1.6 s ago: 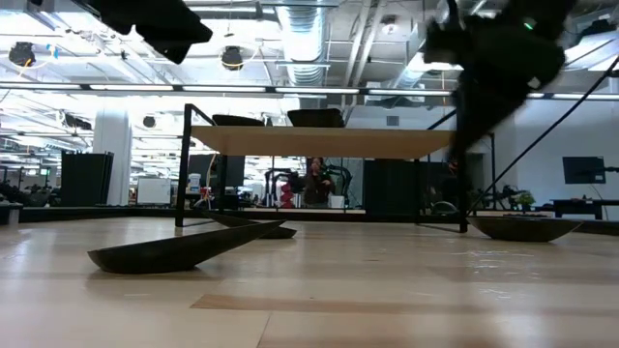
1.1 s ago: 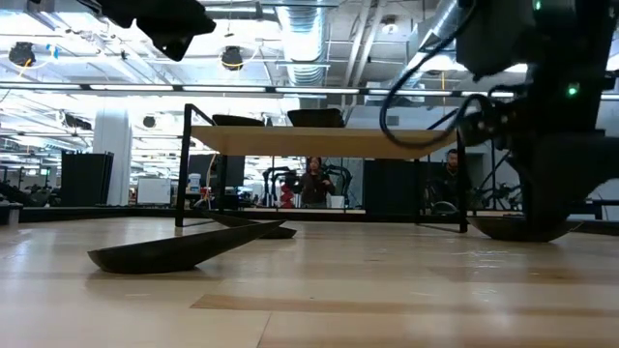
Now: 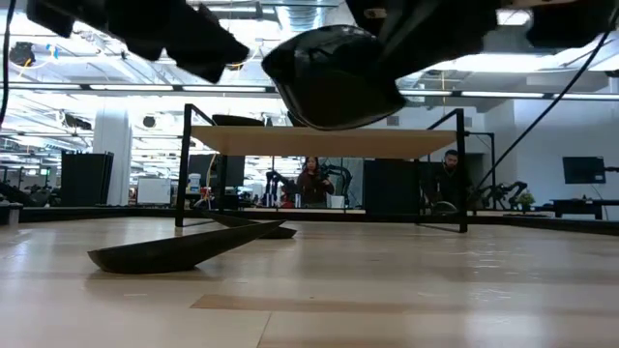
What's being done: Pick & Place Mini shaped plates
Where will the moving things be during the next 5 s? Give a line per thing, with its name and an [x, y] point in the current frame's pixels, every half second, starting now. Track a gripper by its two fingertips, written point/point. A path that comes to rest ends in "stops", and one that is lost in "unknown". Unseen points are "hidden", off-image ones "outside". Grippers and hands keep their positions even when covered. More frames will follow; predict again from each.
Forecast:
black teardrop-shaped mini plate: [334, 78] [321, 77] [309, 75] [298, 77] [290, 82] [288, 79] [297, 64] [307, 49] hidden hidden hidden
robot's left gripper: [245, 54]/[228, 42] [277, 46]/[262, 30] [280, 50]/[268, 37] [278, 52]/[268, 43] [273, 48]/[273, 47] [268, 63]/[267, 62] [274, 68]/[273, 68] [303, 47]/[303, 46] [255, 54]/[255, 54] [238, 100]/[238, 101] [245, 86]/[246, 88]
robot's right gripper: [369, 79]/[368, 79] [343, 87]/[343, 87] [332, 94]/[332, 94] [320, 74]/[319, 73] [311, 67]/[306, 66] [301, 29]/[293, 24] outside [415, 32]/[411, 33] [403, 37]/[402, 38] [402, 32]/[401, 34] [403, 29]/[401, 32]

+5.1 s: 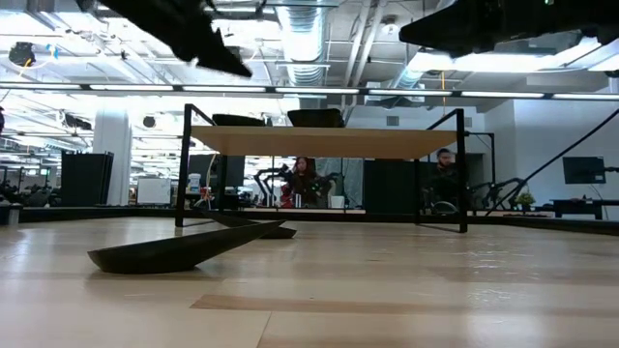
black teardrop-shaped mini plate: [251, 227] [251, 227] [251, 227] [251, 227] [251, 227] [251, 227] [251, 227] [251, 227] [277, 203] [330, 133] [369, 87]
robot's left gripper: [249, 74]/[251, 75] [229, 38]/[221, 28] [232, 64]/[223, 56] [225, 23]/[216, 10] [216, 22]/[205, 10] stops
robot's right gripper: [403, 29]/[401, 32] [402, 23]/[399, 28] [356, 25]/[352, 31] [269, 198]/[267, 196] [239, 203]/[240, 199] [248, 215]/[249, 212] [253, 220]/[253, 217] [256, 240]/[257, 236] [259, 236]/[259, 236] [341, 104]/[341, 104] [376, 90]/[375, 90]

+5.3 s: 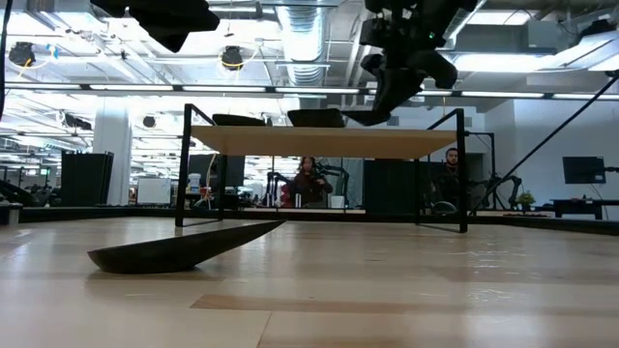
black teardrop-shaped mini plate: [182, 249] [182, 249] [182, 249] [182, 249] [182, 249] [182, 249] [182, 249] [180, 249] [199, 247] [225, 244] [240, 242]
robot's left gripper: [216, 23]/[205, 11] [216, 23]/[205, 10] [216, 23]/[205, 10] [214, 29]/[204, 16] [210, 61]/[198, 42] [209, 116]/[196, 95] [120, 98]/[86, 66] outside [136, 260]/[108, 253] [188, 198]/[171, 188] [210, 29]/outside
robot's right gripper: [372, 118]/[372, 118] [375, 128]/[373, 128] [391, 132]/[388, 130] [393, 73]/[391, 74] [453, 15]/[441, 22] [427, 104]/[421, 108] [381, 146]/[372, 151] [285, 250]/[278, 250] [261, 236]/[254, 237] [238, 179]/[230, 186] [393, 122]/[376, 130]

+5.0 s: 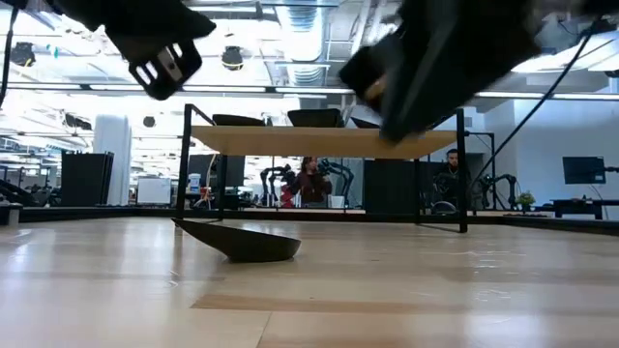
black teardrop-shaped mini plate: [240, 242] [240, 242] [240, 241] [239, 240] [238, 238] [235, 237] [241, 226] [302, 150] [363, 75] [368, 105] [368, 105]
robot's left gripper: [210, 29]/outside [279, 127]/[280, 109] [254, 254]/[254, 251] [244, 195]/[238, 185] [278, 217]/[279, 213] [264, 244]/[265, 243] [268, 242]/[268, 243] [334, 73]/[334, 73] [387, 35]/[387, 35] [383, 98]/[383, 98] [385, 98]/[386, 98]
robot's right gripper: [393, 122]/[376, 130] outside [440, 3]/[427, 15] outside/[431, 12] outside/[429, 7] outside/[430, 8] outside/[430, 8] outside [539, 0]/[521, 12] [517, 10]/[502, 20] [517, 9]/[502, 19]

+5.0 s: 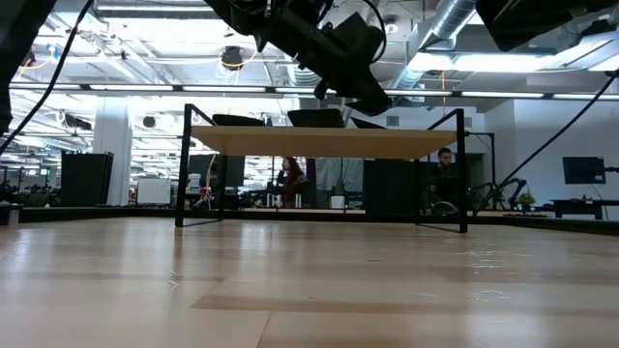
black teardrop-shaped mini plate: hidden hidden hidden hidden hidden hidden hidden hidden hidden [60, 197] [368, 42]
black teardrop-shaped mini plate: [368, 105] [371, 118] [370, 125] stops
robot's left gripper: [385, 98]/[386, 98] [387, 110]/[388, 110] [387, 111]/[392, 109] [375, 34]/[378, 26] outside outside outside outside outside outside [379, 31]/[379, 30]
robot's right gripper: [517, 9]/[502, 19] [517, 9]/[502, 19] [517, 9]/[502, 19] [513, 12]/[499, 21] [483, 29]/[472, 37] [475, 13]/[464, 23] [476, 13]/[464, 23] [476, 14]/[465, 23] [477, 16]/[465, 26] [475, 16]/[464, 25] [482, 13]/[470, 23]

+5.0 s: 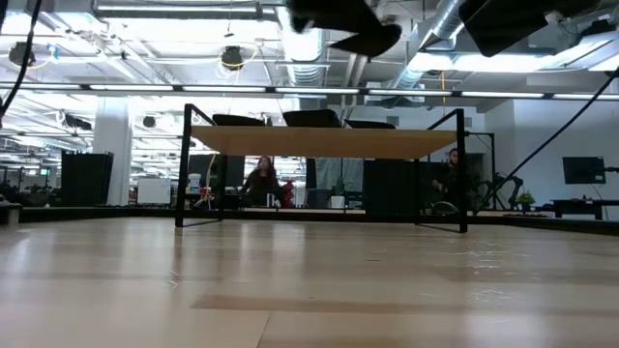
black teardrop-shaped mini plate: [368, 42] [363, 73] [372, 102] [378, 116] [376, 124] [371, 126] [371, 126] [371, 126] [368, 126] [366, 127] [363, 128]
robot's left gripper: [379, 31]/[379, 30] [374, 66]/[374, 66] [386, 92]/[386, 92] [385, 107]/[386, 107] [382, 107]/[386, 107] [393, 87]/[397, 85] outside outside outside stops
robot's right gripper: [482, 13]/[470, 23] [489, 19]/[476, 29] [445, 43]/[437, 49] [446, 53]/[439, 59] [447, 53]/[439, 58] [442, 56]/[435, 61] [394, 88]/[396, 90] [380, 89]/[383, 90] [396, 110]/[396, 110] [387, 128]/[387, 128] [386, 127]/[386, 127]

